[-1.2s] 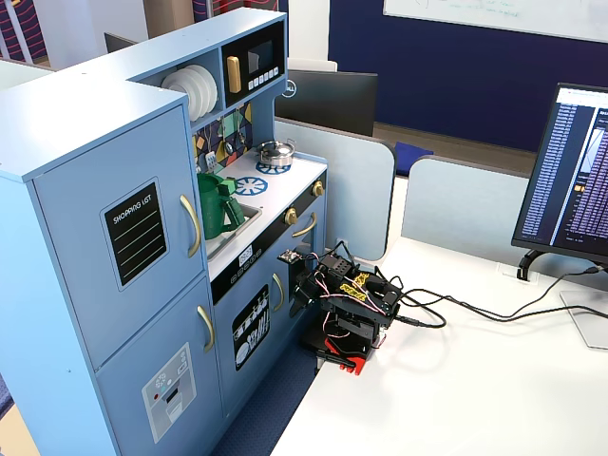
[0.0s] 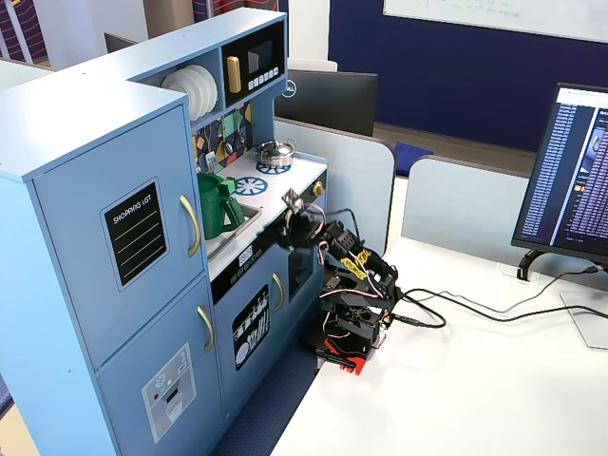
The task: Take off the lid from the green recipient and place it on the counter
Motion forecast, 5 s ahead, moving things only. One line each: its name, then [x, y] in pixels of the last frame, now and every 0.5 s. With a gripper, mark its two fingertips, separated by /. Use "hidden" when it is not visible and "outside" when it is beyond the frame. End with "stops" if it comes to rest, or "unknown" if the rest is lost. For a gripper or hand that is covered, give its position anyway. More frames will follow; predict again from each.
green lid: [207, 184] [207, 184] [207, 184] [207, 184] [207, 184] [207, 181] [228, 161] [244, 157] [248, 169] [253, 182] [255, 187]
black robot gripper: [261, 249]/[257, 243] [231, 207]/[246, 192] [224, 200]/[240, 184] [218, 196]/[233, 180] [213, 193]/[227, 180] [215, 185]/[226, 178] [237, 166]/[249, 158] [254, 163]/[266, 155] [257, 174]/[270, 168] [260, 185]/[273, 181] [262, 212]/[273, 204]

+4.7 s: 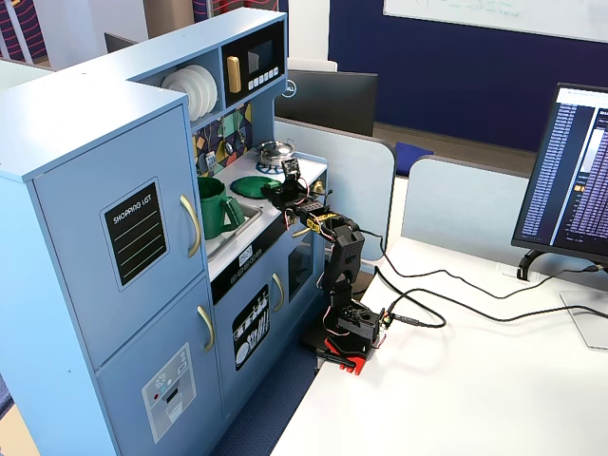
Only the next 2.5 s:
black robot gripper: [261, 190]/[275, 186] [262, 226]/[273, 216] [263, 262]/[271, 246] [263, 298]/[269, 276] [276, 307]/[278, 293] [289, 315]/[288, 310]

